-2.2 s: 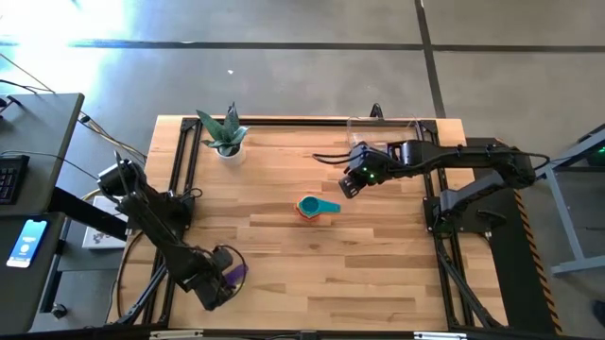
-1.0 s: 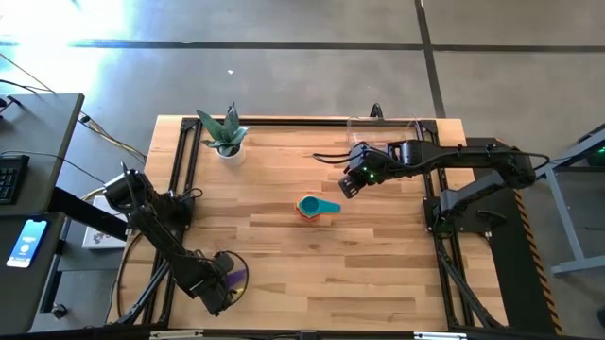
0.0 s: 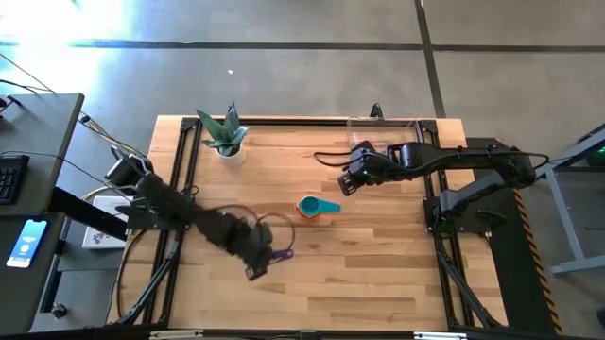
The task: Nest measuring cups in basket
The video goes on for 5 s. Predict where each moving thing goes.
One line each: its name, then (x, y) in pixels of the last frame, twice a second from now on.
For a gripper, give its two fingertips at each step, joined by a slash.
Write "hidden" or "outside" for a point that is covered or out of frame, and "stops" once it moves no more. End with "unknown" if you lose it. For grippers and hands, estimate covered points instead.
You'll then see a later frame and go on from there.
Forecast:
purple measuring cup: (275, 257) (298, 217) (316, 196) (321, 189) (321, 196) (321, 206) stops
robot's left gripper: (257, 254)/(257, 254) (283, 212)/(283, 212) (306, 187)/(306, 187) (310, 187)/(310, 187) (307, 192)/(307, 193) (308, 202)/(308, 202) (308, 200)/(308, 201) (306, 197)/(307, 198) (306, 197)/(307, 199) (306, 195)/(307, 199) (292, 183)/(293, 187)
robot's right gripper: (348, 176)/(353, 173) (350, 167)/(355, 165) (352, 147)/(358, 146) (354, 141)/(360, 139) (354, 140)/(360, 139) (355, 140)/(360, 139) (355, 141)/(360, 140) (355, 141)/(360, 140) (355, 141)/(360, 140) (353, 145)/(359, 143) (348, 158)/(352, 154)

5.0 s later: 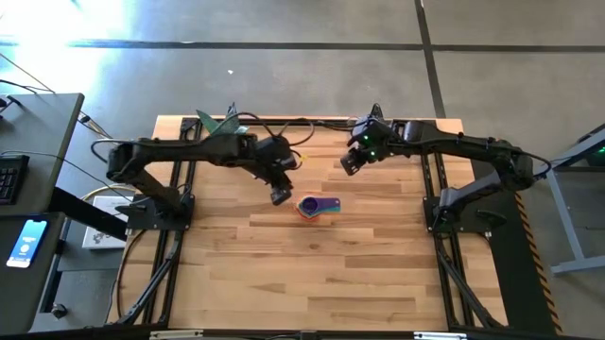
robot's left gripper: (292, 183)/(293, 187) (265, 174)/(267, 178) (247, 170)/(249, 173) (237, 164)/(239, 168) stops
robot's right gripper: (348, 158)/(352, 154) (341, 167)/(352, 157) (326, 166)/(333, 151) (319, 192)/(320, 175) (321, 205)/(322, 188) (323, 213)/(323, 196) (323, 215)/(322, 198) (324, 215)/(323, 199) (323, 213)/(324, 202) stops

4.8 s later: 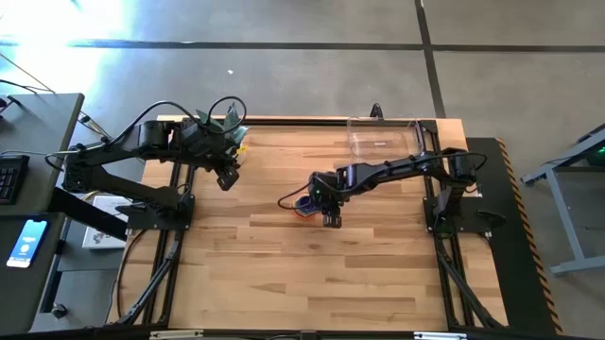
purple measuring cup: (316, 203) (315, 202) (314, 201) (317, 193) (325, 176) (350, 148) (374, 125) (380, 129) (381, 135) (380, 142) (382, 143)
teal measuring cup: (315, 204) (314, 203) (313, 202) (316, 194) (323, 177) (347, 149) (372, 126) (377, 130) (379, 137) (378, 143) (380, 144)
orange measuring cup: (313, 206) (312, 205) (312, 204) (314, 196) (321, 179) (345, 151) (369, 127) (374, 131) (376, 138) (375, 145) (378, 145)
coral red measuring cup: (312, 208) (311, 207) (311, 206) (313, 198) (319, 181) (343, 153) (367, 128) (372, 133) (374, 140) (374, 146) (376, 146)
robot's right gripper: (323, 212)/(324, 205) (323, 211)/(324, 204) (323, 211)/(324, 204) (322, 208)/(323, 201) (328, 194)/(330, 186) (349, 157)/(352, 150) (378, 136)/(382, 129) (385, 136)/(388, 130) (385, 146)/(388, 140) (384, 150)/(387, 144) (383, 153)/(389, 140)

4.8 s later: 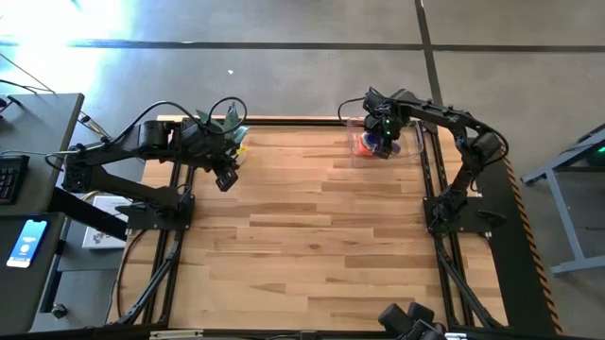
robot's left gripper: (236, 162)/(238, 166) (237, 164)/(239, 168) (240, 174)/(240, 178) (233, 173)/(233, 177) (231, 180)/(231, 184) (239, 183)/(239, 187) stops
robot's right gripper: (383, 153)/(389, 140) (383, 150)/(390, 136) (355, 145)/(364, 131) (332, 148)/(341, 135) (327, 155)/(338, 145) (325, 156)/(337, 147) (330, 155)/(340, 141) (379, 147)/(388, 130) (379, 182)/(381, 166) (383, 190)/(383, 175) (381, 192)/(383, 177)

